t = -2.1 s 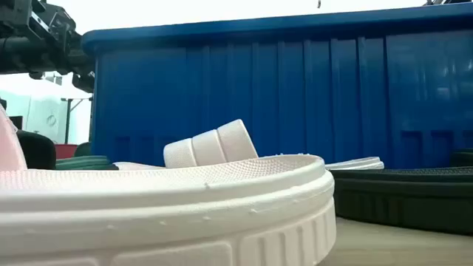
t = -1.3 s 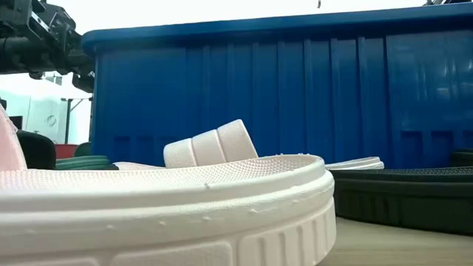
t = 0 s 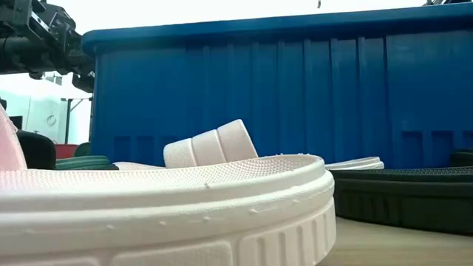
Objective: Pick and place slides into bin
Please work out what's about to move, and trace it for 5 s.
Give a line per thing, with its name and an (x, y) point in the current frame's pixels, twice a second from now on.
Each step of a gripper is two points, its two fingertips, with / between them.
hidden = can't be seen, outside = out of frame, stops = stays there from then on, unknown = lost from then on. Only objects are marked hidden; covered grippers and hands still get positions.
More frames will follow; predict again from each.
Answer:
left gripper: (122, 92)/(133, 85) (122, 92)/(133, 85) (122, 92)/(133, 85) (122, 92)/(133, 85) (122, 92)/(133, 85) (110, 80)/(120, 73) (96, 64)/(105, 59) (81, 49)/(89, 44) outside outside outside

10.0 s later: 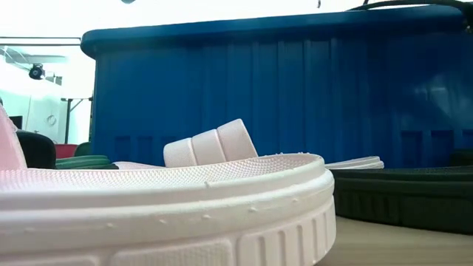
black slide sandal: (464, 167) (464, 167) (465, 164) (466, 160) (458, 98) (427, 33) (366, 11) (308, 6) (269, 15) hidden hidden
right gripper: outside outside outside outside outside outside outside outside (269, 27)/(281, 27) (254, 51)/(266, 51) (242, 70)/(254, 70)

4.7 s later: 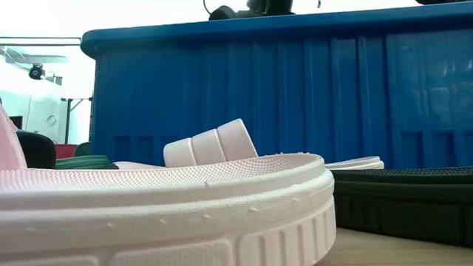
blue plastic bin: (287, 105) (287, 105) (287, 105) (287, 105) (285, 105) (284, 105) (281, 105) (279, 105) (278, 104) stops
right gripper: (244, 66)/(256, 66) (241, 73)/(253, 73) (239, 79)/(251, 79) (236, 85)/(248, 85) (230, 107)/(241, 107) (224, 124)/(236, 124) (220, 135)/(232, 135) (218, 136)/(230, 136) (216, 137)/(228, 137) (213, 137)/(227, 137) (207, 137)/(234, 137)

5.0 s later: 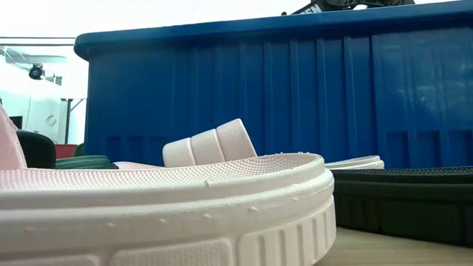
right gripper: (207, 137)/(234, 137) (201, 137)/(240, 137) (203, 115)/(244, 115) outside outside outside outside outside outside outside outside

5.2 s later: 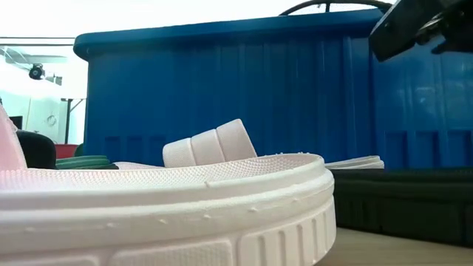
black slide sandal: (405, 205) (404, 179) (402, 154) (430, 38) (383, 18) hidden hidden hidden (236, 12) hidden hidden
right gripper: outside outside outside outside outside outside outside outside (240, 30)/(252, 29) (216, 74)/(228, 74) (208, 103)/(220, 103)

